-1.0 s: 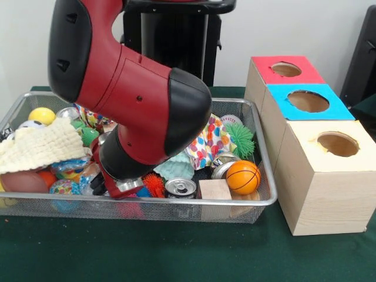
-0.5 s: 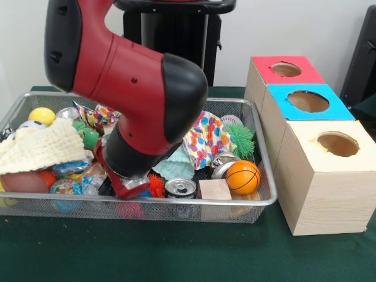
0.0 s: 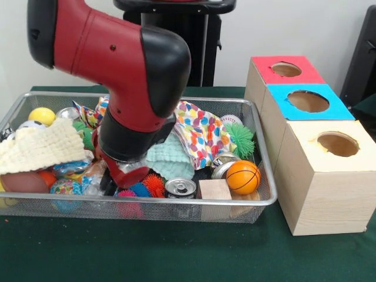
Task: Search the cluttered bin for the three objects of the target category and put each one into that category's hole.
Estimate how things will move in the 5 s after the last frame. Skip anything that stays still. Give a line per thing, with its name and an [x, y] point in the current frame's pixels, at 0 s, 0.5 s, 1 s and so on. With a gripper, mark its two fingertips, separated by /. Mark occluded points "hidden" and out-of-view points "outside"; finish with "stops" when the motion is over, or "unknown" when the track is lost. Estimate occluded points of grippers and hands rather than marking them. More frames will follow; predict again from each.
gripper: [103, 192]/[101, 189] [109, 192]/[97, 175] [120, 184]/[107, 168] [123, 172]/[110, 157] [116, 173]/[102, 159] [109, 180]/[95, 167] [105, 183]/[90, 169] [105, 184]/[90, 170] [104, 185]/[89, 171] [103, 186]/[88, 171] [101, 187]/[89, 173]

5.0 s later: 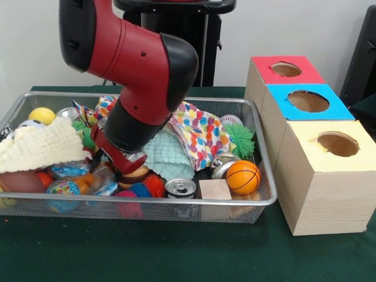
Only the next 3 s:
crushed clear plastic bottle: [102, 184] [98, 182] [100, 182] [123, 176] [154, 164] [195, 147] [219, 135]
gripper: [102, 188]/[89, 173] [98, 182]/[92, 175] [99, 182]/[93, 175] [122, 173]/[118, 168] [155, 164]/[152, 161] [190, 142]/[187, 140] [247, 118]/[243, 116]

